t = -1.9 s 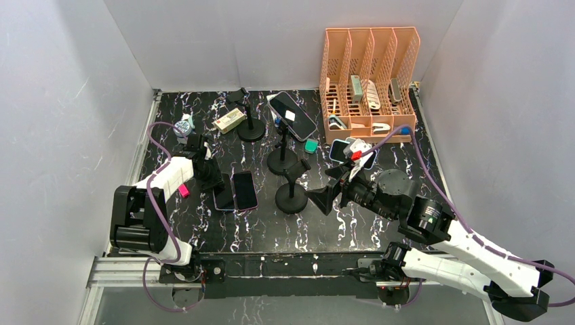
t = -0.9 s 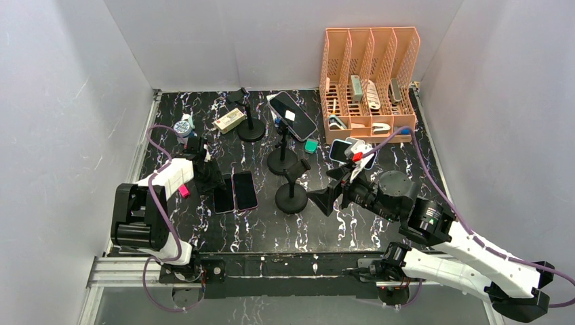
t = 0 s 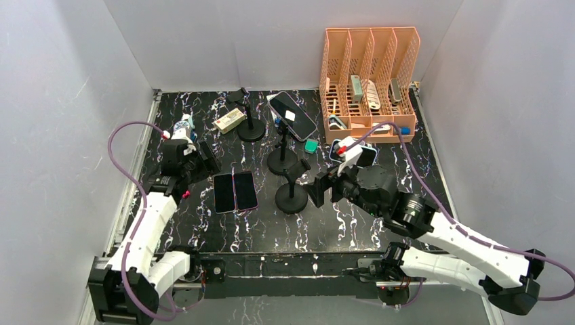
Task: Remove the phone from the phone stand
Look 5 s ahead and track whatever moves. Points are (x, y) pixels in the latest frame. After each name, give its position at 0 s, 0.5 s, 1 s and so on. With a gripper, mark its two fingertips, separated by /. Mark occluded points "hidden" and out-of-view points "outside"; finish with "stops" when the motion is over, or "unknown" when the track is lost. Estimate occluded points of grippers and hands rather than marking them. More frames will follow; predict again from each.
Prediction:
black phone stand with round base: (292, 189) (292, 189) (292, 189) (292, 189) (292, 188) (290, 189) (291, 195) (279, 192) (257, 178) (243, 161) (232, 148)
robot's left gripper: (201, 172)/(220, 163) (214, 156)/(232, 150) (230, 159)/(245, 156) (231, 161)/(248, 161) (232, 163)/(248, 163) (232, 163)/(249, 163) (225, 163)/(243, 162) (211, 164)/(231, 160) (198, 165)/(220, 159) (186, 169)/(208, 160) (170, 175)/(192, 162)
robot's right gripper: (304, 184)/(326, 169) (295, 180)/(318, 167) (299, 168)/(317, 162) (302, 158)/(314, 155) (301, 165)/(309, 162) (302, 166)/(305, 165) (300, 169)/(303, 167) (287, 160)/(290, 158) (262, 143)/(264, 142) (243, 128)/(245, 126) (228, 116)/(231, 114)

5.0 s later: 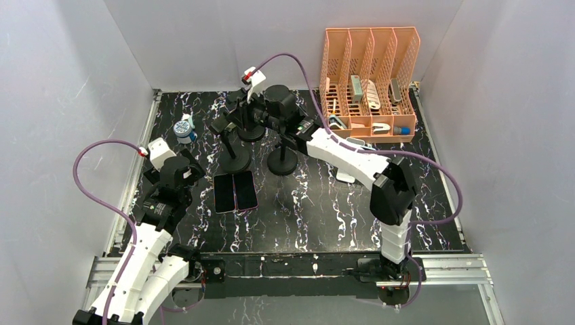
black phone stand with round base: (232, 147) (226, 141) (227, 134) (224, 140) (226, 145) (227, 151) (226, 152) (226, 151) (226, 151) (225, 149) (223, 146)
robot's left gripper: (170, 175)/(192, 162) (170, 175)/(192, 162) (170, 175)/(192, 162) (171, 175)/(193, 162) (186, 163)/(209, 154) (193, 153)/(214, 141) (200, 146)/(218, 134) (209, 135)/(219, 128) (213, 133)/(217, 129) (212, 133)/(217, 130) (208, 121)/(213, 117)
robot's right gripper: (228, 115)/(230, 114) (223, 109)/(226, 108) (226, 100)/(228, 99) (222, 106)/(225, 105) (224, 115)/(227, 114) (226, 120)/(229, 118) (226, 121)/(229, 120) (226, 122)/(228, 120) (223, 123)/(229, 119) (212, 111)/(226, 98) (252, 116)/(266, 96)

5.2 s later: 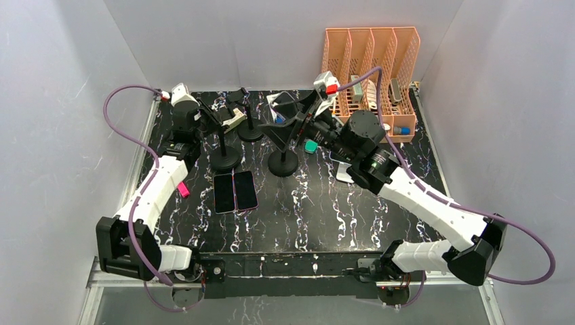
large black phone with silver rim: (293, 116) (295, 116) (295, 116) (295, 116) (295, 116) (295, 116) (295, 116) (295, 116) (295, 117) (296, 117) (295, 128)
robot's left gripper: (213, 117)/(218, 114) (217, 109)/(222, 106) (213, 111)/(221, 107) (201, 122)/(220, 112) (219, 116)/(231, 103) (262, 111)/(277, 100) (273, 113)/(288, 104) (282, 109)/(291, 103) (289, 107)/(292, 105) (292, 109)/(294, 108) (291, 120)/(293, 119)
robot's right gripper: (259, 124)/(274, 106) (284, 134)/(301, 116) (289, 143)/(306, 127) (295, 143)/(316, 131) (306, 150)/(329, 139) (317, 159)/(338, 149) (317, 164)/(338, 155) (319, 165)/(340, 156) (319, 165)/(340, 156) (321, 165)/(342, 156) (327, 161)/(350, 151)

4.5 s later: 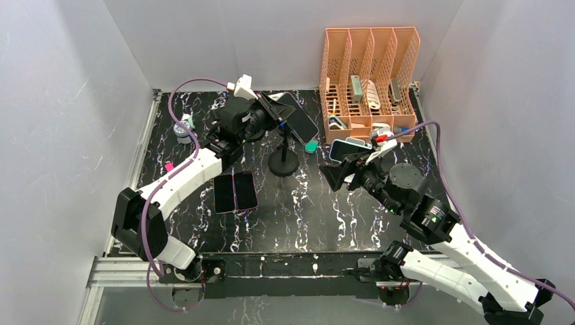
black phone stand with round base: (283, 151) (285, 163) (287, 172) (289, 176) stops
large black phone with silver rim: (296, 118) (294, 129) (293, 142) (293, 151) (294, 154) (294, 154) (292, 154) (291, 154) (294, 152) stops
robot's left gripper: (293, 109)/(294, 108) (291, 121)/(292, 119) (292, 133)/(293, 132) (293, 141)/(294, 141) (294, 142)/(295, 142) (294, 142)/(295, 142) (292, 142)/(293, 142) (291, 142)/(293, 142) (290, 142)/(293, 143) (287, 142)/(296, 145) (274, 138)/(288, 141)
robot's right gripper: (321, 165)/(342, 156) (327, 161)/(350, 151) (316, 166)/(337, 149) (301, 169)/(321, 150) (305, 169)/(327, 154) (306, 167)/(327, 153) (297, 171)/(318, 157) (294, 173)/(315, 158) (299, 175)/(319, 159) (299, 174)/(320, 159) (304, 166)/(328, 155)

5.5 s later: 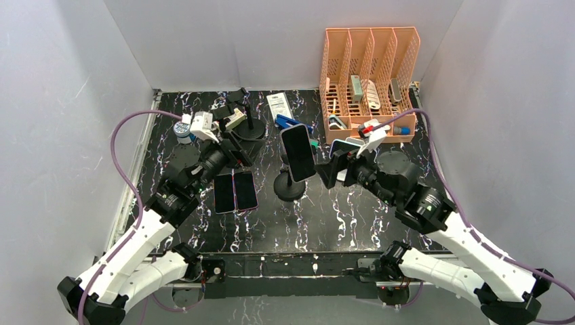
robot's left gripper: (245, 140)/(263, 140) (239, 155)/(257, 154) (246, 160)/(262, 161) (246, 161)/(262, 164) (247, 163)/(262, 165) (247, 163)/(262, 165) (247, 163)/(263, 165) (247, 163)/(263, 165) (248, 163)/(264, 165) (255, 157)/(270, 159) (256, 157)/(270, 158)
robot's right gripper: (315, 164)/(339, 155) (302, 171)/(324, 159) (295, 175)/(316, 163) (294, 174)/(315, 161) stops

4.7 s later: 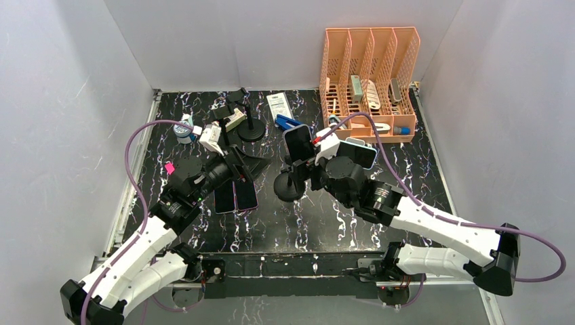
robot's left gripper: (256, 157)/(270, 159) (257, 156)/(271, 158) (264, 155)/(277, 157) (275, 154)/(286, 156) (281, 151)/(290, 153) (286, 155)/(292, 157) (291, 157)/(293, 157) (289, 154)/(291, 155) (289, 154)/(291, 153) (288, 154)/(290, 154) (284, 158)/(291, 158)

